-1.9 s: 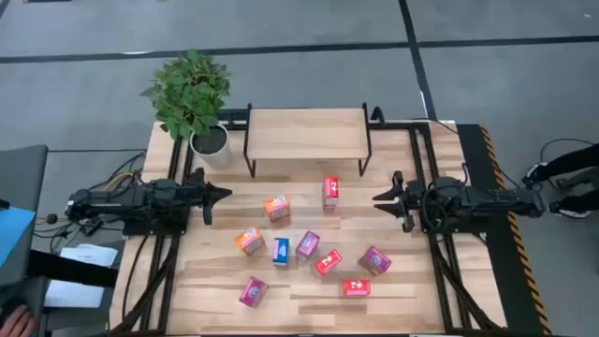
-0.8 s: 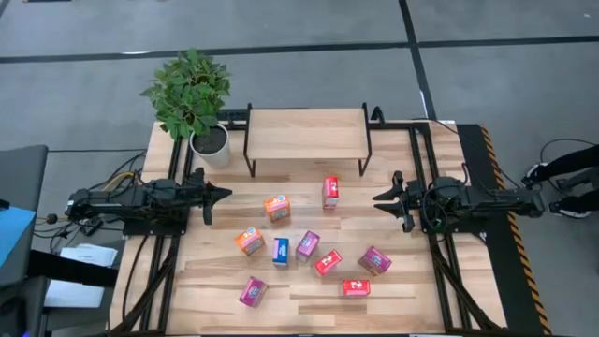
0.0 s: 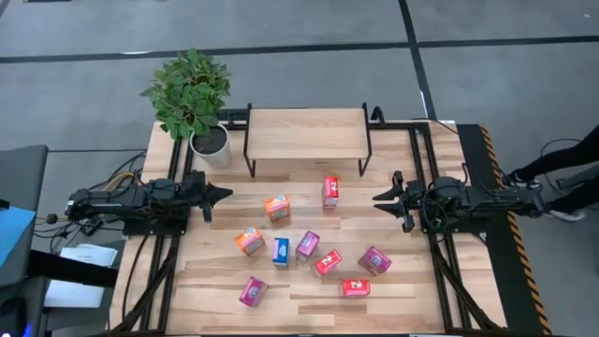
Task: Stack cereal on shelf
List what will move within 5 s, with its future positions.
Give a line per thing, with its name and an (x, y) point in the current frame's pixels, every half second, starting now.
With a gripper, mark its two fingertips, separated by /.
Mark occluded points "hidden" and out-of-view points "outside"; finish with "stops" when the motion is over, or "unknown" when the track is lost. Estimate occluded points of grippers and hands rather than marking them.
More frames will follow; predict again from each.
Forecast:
robot's left gripper: (233, 192)/(233, 192) (231, 184)/(231, 184) (228, 175)/(228, 175) (215, 157)/(212, 159) (201, 150)/(191, 156) (202, 151)/(193, 157) (217, 157)/(212, 163) (209, 150)/(208, 160) stops
robot's right gripper: (373, 206)/(372, 198) (372, 194)/(372, 187) (375, 187)/(374, 182) (405, 156)/(404, 150) (381, 158)/(385, 140) (350, 172)/(355, 153) (334, 171)/(347, 159) (330, 189)/(346, 183) (326, 189)/(343, 184) (324, 193)/(341, 187) (326, 192)/(337, 188)

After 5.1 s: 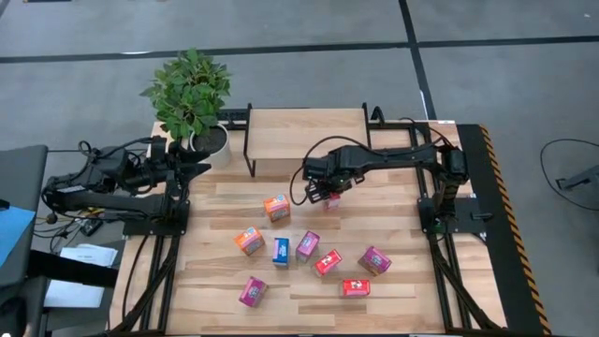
red cereal box: (330, 195) (314, 187) (294, 137) (294, 104) (291, 101) (287, 106) (293, 116) (299, 125) (300, 127) (300, 127) (296, 124)
robot's right gripper: (326, 194)/(336, 190) (314, 183)/(320, 178) (302, 135)/(306, 128) (303, 102)/(306, 95) (291, 110)/(293, 101) (295, 111)/(296, 103) (305, 131)/(306, 120) (301, 132)/(302, 116) (315, 114)/(320, 98) (329, 126)/(329, 125) (314, 137)/(314, 136)

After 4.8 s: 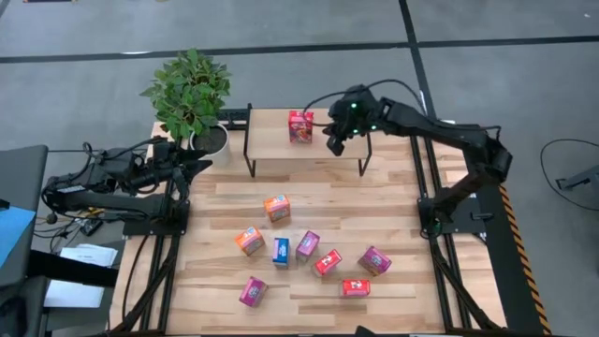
red cereal box: (300, 126) (289, 120) (277, 113) (273, 110) stops
robot's right gripper: (321, 133)/(322, 132) (305, 136)/(306, 135) (287, 126)/(288, 126) (292, 118)/(292, 117) (285, 113)/(286, 112) (285, 112)/(286, 111) (284, 114)/(285, 114) (286, 105)/(287, 104) (285, 115)/(286, 113) (286, 105)/(287, 103) (285, 111)/(285, 110)

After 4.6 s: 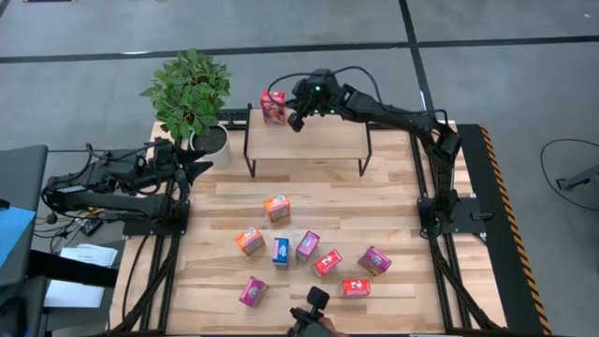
robot's right gripper: (287, 104)/(287, 102) (284, 110)/(285, 109) (280, 117)/(280, 116) (276, 113)/(276, 112) (275, 110)/(276, 109) (272, 114)/(273, 113) (273, 112)/(274, 111) (275, 110)/(276, 109) (302, 136)/(303, 133) (346, 217)/(344, 201) (340, 252)/(335, 234)

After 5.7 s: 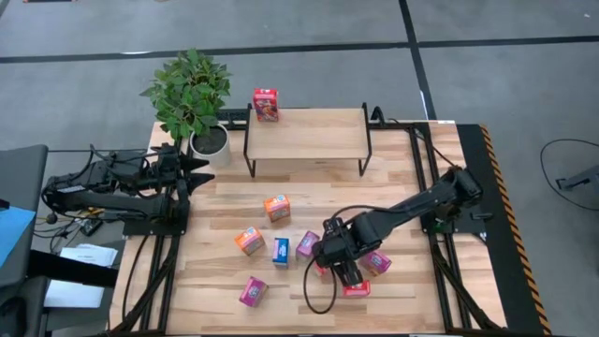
red cereal box: (328, 264) (327, 264) (327, 264) (327, 264) (327, 265) (327, 265) (327, 266) (326, 257) (312, 212) (296, 158) (284, 127)
robot's right gripper: (336, 268)/(331, 251) (333, 266)/(328, 250) (335, 266)/(328, 248) (334, 267)/(326, 247) (335, 268)/(328, 249) (339, 267)/(332, 250) (337, 265)/(332, 250) (339, 257)/(335, 244) (327, 194)/(326, 180) (297, 132)/(300, 119) (290, 133)/(293, 121)

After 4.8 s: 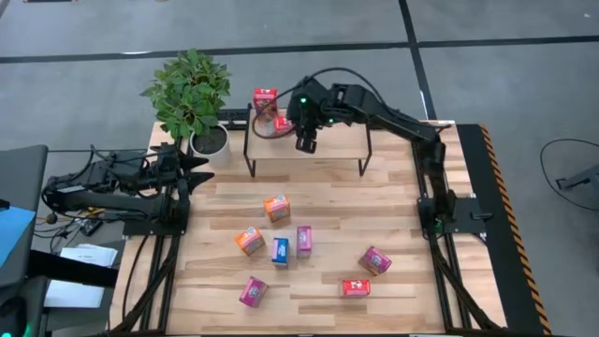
red cereal box: (285, 126) (282, 128) (278, 132) (287, 130) (288, 132) (288, 133) (287, 127) (287, 125) (287, 126) (288, 127) (284, 145)
robot's left gripper: (209, 161)/(214, 173) (209, 161)/(214, 174) (209, 161)/(214, 174) (209, 161)/(214, 174) (209, 161)/(214, 174) (208, 161)/(214, 174) (207, 162)/(214, 175) (207, 162)/(213, 175) (207, 163)/(213, 175) (202, 152)/(211, 160) (210, 156)/(219, 162)
robot's right gripper: (293, 131)/(296, 119) (290, 133)/(293, 120) (287, 133)/(290, 119) (287, 126)/(290, 111) (304, 127)/(306, 121) (298, 142)/(299, 141) (292, 131)/(292, 130) (295, 140)/(296, 139) (297, 136)/(298, 133) (301, 112)/(307, 99) (296, 140)/(299, 129)

